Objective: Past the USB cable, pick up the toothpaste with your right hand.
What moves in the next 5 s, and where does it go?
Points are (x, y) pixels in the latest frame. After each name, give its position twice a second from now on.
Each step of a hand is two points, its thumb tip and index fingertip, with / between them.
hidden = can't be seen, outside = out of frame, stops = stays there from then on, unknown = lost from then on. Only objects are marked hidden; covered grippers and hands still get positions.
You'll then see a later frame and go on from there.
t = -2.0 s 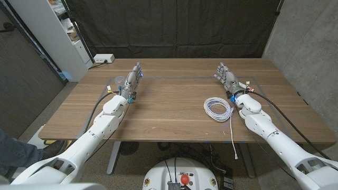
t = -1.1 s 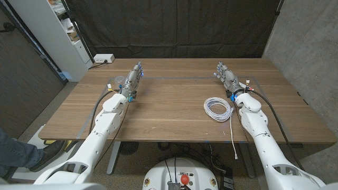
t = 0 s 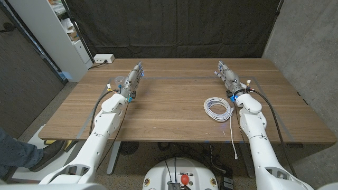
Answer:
right robot hand: (219, 64)/(220, 61) (220, 63)/(221, 60) (221, 62)/(221, 60) (222, 61)/(222, 59) (223, 60)/(223, 58) (223, 58)/(225, 56) (224, 56)/(227, 55) (223, 56)/(228, 54) (224, 56)/(230, 53) stops

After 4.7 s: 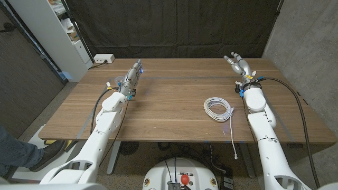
right robot hand: (224, 57)/(232, 53) (224, 58)/(233, 53) (224, 59)/(234, 53) (224, 60)/(235, 53) (225, 61)/(235, 53) (225, 63)/(236, 55) (226, 66)/(237, 56) (227, 67)/(239, 58) (228, 69)/(240, 59) (229, 71)/(241, 61) (231, 73)/(242, 63)

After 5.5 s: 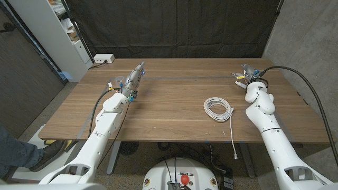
right robot hand: (232, 74)/(243, 65) (233, 75)/(244, 66) (234, 76)/(245, 68) (235, 77)/(246, 70) (236, 78)/(246, 71) (237, 79)/(247, 72) (237, 81)/(247, 74) (237, 82)/(247, 76) (238, 84)/(247, 77) stops

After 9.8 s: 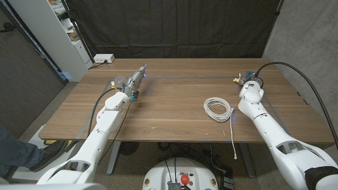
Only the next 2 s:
small white toothpaste tube: (245, 83) (247, 80) (248, 78) (249, 75) (250, 73)
right robot hand: (241, 85)/(247, 80) (243, 82)/(248, 78) (245, 80)/(250, 75) (245, 77)/(250, 73) (246, 75)/(251, 70)

